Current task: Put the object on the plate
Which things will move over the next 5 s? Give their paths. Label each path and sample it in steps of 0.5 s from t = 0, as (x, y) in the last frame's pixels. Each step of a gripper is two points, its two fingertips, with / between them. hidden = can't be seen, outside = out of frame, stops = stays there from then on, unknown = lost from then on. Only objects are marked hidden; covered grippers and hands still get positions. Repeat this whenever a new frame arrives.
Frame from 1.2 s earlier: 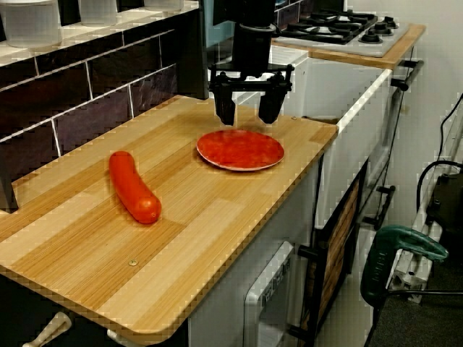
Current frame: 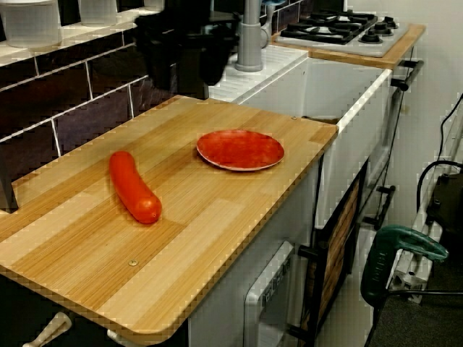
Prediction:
red toy sausage: (133, 188) (133, 188) (133, 188) (133, 188) (133, 188) (133, 188) (138, 184) (144, 179) (172, 143) (207, 100) (224, 106)
black robot gripper: (163, 88)/(210, 84) (142, 115)/(190, 108) (121, 141)/(171, 132) (104, 165)/(156, 155) (106, 179)/(156, 168) (107, 193)/(157, 182) (115, 195)/(160, 184) (126, 194)/(165, 182) (156, 157)/(192, 148) (192, 110)/(226, 105) (209, 115)/(242, 111)

